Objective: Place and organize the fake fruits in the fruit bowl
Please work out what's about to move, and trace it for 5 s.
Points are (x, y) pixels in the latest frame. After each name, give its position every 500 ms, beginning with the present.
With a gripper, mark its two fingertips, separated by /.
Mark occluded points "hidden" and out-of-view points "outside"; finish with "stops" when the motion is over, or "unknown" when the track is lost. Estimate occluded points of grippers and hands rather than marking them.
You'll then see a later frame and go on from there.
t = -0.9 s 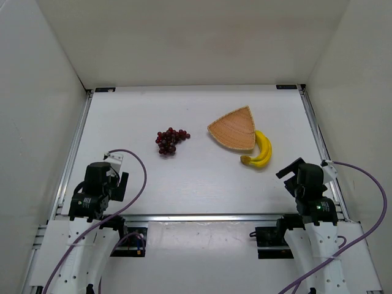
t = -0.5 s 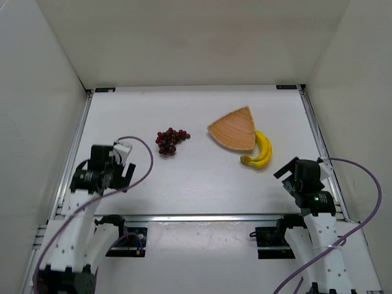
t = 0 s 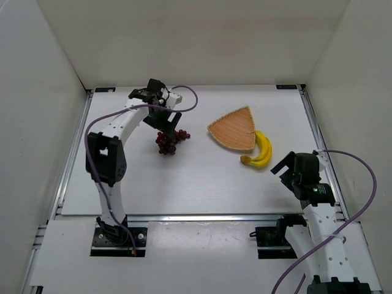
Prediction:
dark red grape bunch: (171, 140) (168, 141) (189, 131) (218, 125) (228, 125) stops
yellow banana bunch: (259, 151) (259, 151) (259, 151) (259, 151) (259, 151) (261, 151) (270, 142) (245, 131) (243, 129) stops
robot's left gripper: (157, 128)/(172, 137) (162, 139)/(171, 143) (178, 128)/(182, 132) (225, 108)/(229, 114) (222, 106)/(234, 121) (185, 89)/(201, 105) (145, 104)/(163, 116) (121, 117)/(141, 125) (110, 120)/(131, 126) (74, 139)/(98, 138) (79, 153)/(102, 150)
robot's right gripper: (275, 168)/(291, 184) (275, 167)/(292, 182) (272, 163)/(289, 177) (269, 158)/(286, 171) (262, 152)/(279, 165) (264, 155)/(271, 159) (272, 147)/(281, 153) (248, 132)/(256, 136) (240, 124)/(258, 133) (299, 132)/(316, 149) (293, 152)/(308, 169)

